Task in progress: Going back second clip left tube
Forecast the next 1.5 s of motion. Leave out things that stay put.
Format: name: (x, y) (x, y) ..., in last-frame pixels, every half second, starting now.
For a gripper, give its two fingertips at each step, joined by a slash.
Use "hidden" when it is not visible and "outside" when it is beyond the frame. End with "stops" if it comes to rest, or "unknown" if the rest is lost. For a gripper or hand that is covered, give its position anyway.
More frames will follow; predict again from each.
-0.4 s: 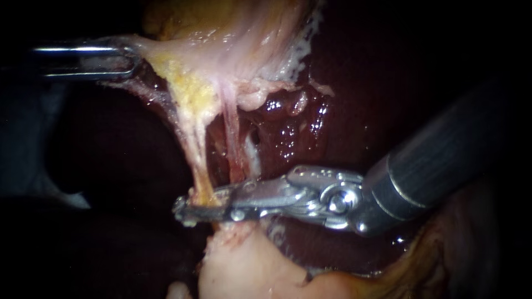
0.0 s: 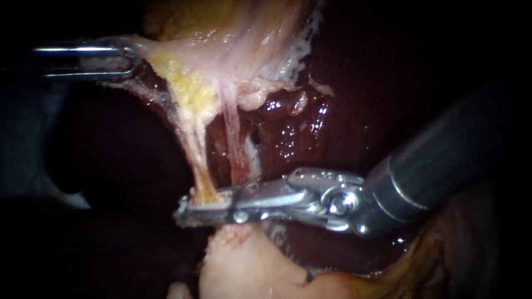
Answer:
right gripper: (183, 204)/(178, 219) (212, 176)/(202, 222) (263, 160)/(259, 213) (306, 150)/(304, 204)

